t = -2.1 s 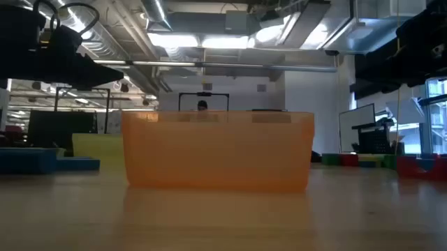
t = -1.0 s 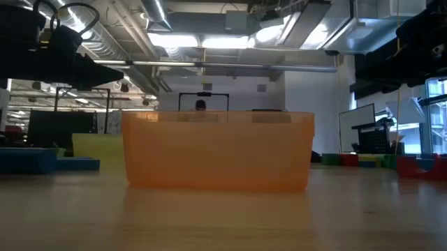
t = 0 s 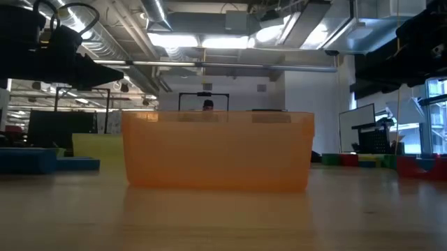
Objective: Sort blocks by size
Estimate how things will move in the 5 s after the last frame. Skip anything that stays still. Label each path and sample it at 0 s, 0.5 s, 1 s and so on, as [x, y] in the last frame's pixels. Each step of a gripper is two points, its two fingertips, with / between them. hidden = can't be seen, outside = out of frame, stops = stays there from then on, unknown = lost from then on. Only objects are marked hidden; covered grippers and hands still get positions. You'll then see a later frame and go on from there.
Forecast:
green block: [331, 160] [331, 160] [331, 160] [331, 160] [331, 160] [331, 160] [331, 160] [331, 158] [322, 149] [301, 135] [263, 112]
robot's left gripper: [122, 77]/[122, 77] [123, 77]/[122, 77] [123, 76]/[123, 75] [123, 66]/[123, 65] [117, 32]/[117, 32] [108, 13]/[108, 13] [107, 11]/[107, 10] [107, 11]/[107, 10] outside [116, 16]/[116, 15] [129, 31]/[129, 31]
robot's right gripper: [356, 77]/[355, 78] [350, 79]/[350, 80] [350, 81]/[351, 82] [334, 85]/[336, 86] [324, 117]/[325, 117] [326, 136]/[335, 136] [318, 148]/[329, 147] [323, 164]/[333, 162] [322, 163]/[325, 162] [282, 123]/[284, 123] [245, 97]/[247, 98]

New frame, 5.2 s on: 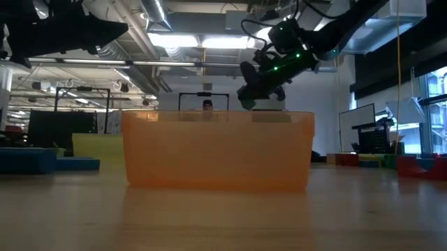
robot's right gripper: [238, 100]/[240, 100] [234, 123]/[236, 124] [236, 125]/[238, 126] [238, 131]/[241, 132] [232, 122]/[234, 123] [228, 134]/[230, 134] [234, 145]/[236, 145] [234, 144]/[236, 144] [234, 144]/[236, 144] [234, 144]/[237, 145] [234, 129]/[238, 130]

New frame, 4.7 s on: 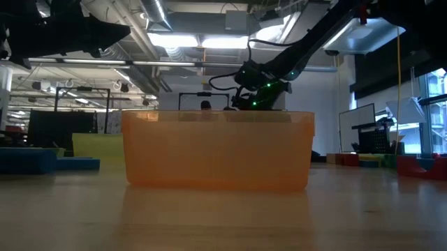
robot's left gripper: [131, 32]/[131, 31] [134, 40]/[134, 39] [150, 62]/[150, 62] [153, 78]/[153, 78] [123, 87]/[123, 87] [89, 108]/[82, 108] [79, 132]/[71, 133] [64, 141]/[53, 141] [60, 147]/[49, 147] [48, 156]/[37, 156] [45, 152]/[44, 152]
robot's right gripper: [233, 144]/[238, 145] [239, 108]/[243, 109] [247, 99]/[249, 100] [239, 109]/[240, 110] [233, 96]/[234, 97] [233, 96]/[234, 97] [235, 99]/[236, 100] stops

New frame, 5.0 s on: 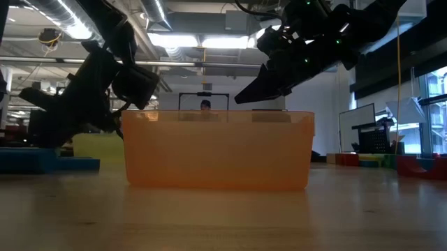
lime green block: [48, 154] [85, 130] [153, 107] [203, 105] hidden hidden hidden hidden hidden hidden hidden
robot's left gripper: [45, 152]/[44, 152] [89, 125]/[88, 125] [150, 102]/[150, 102] [192, 105]/[193, 105] [208, 120]/[208, 120] [206, 143]/[207, 144] [205, 147]/[205, 148] [205, 146]/[207, 147] [204, 125]/[207, 126] [182, 81]/[184, 79] [133, 55]/[133, 51]
robot's right gripper: [235, 101]/[236, 102] [240, 98]/[241, 99] [256, 74]/[257, 76] [254, 54]/[257, 55] [256, 61]/[259, 61] [256, 62]/[259, 63] stops

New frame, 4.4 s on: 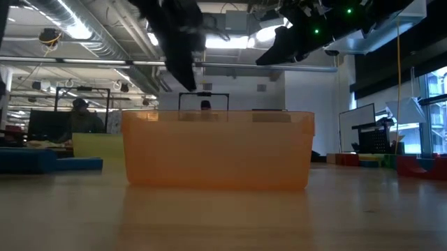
robot's left gripper: [190, 89]/[192, 89] [145, 57]/[144, 52] [106, 67]/[104, 65] [55, 107]/[48, 107] [40, 125]/[28, 125] [32, 142]/[22, 143] [29, 152]/[18, 153] [24, 145]/[15, 146] [21, 148]/[13, 148] [16, 153]/[14, 153] [41, 141]/[40, 141]

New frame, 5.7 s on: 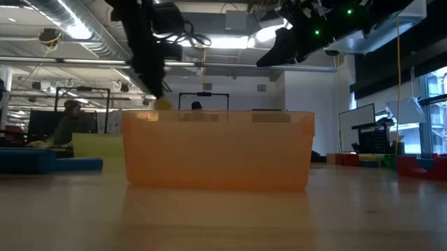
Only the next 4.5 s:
yellow cylinder block: [163, 105] [201, 90] hidden hidden hidden hidden hidden hidden hidden hidden
robot's left gripper: [162, 102]/[162, 102] [200, 82]/[201, 82] [211, 114]/[212, 114] [210, 133]/[211, 133] [206, 140]/[207, 140] [201, 144]/[202, 144] [201, 143]/[203, 145] [194, 103]/[196, 103] [151, 92]/[149, 90] [72, 94]/[67, 91]

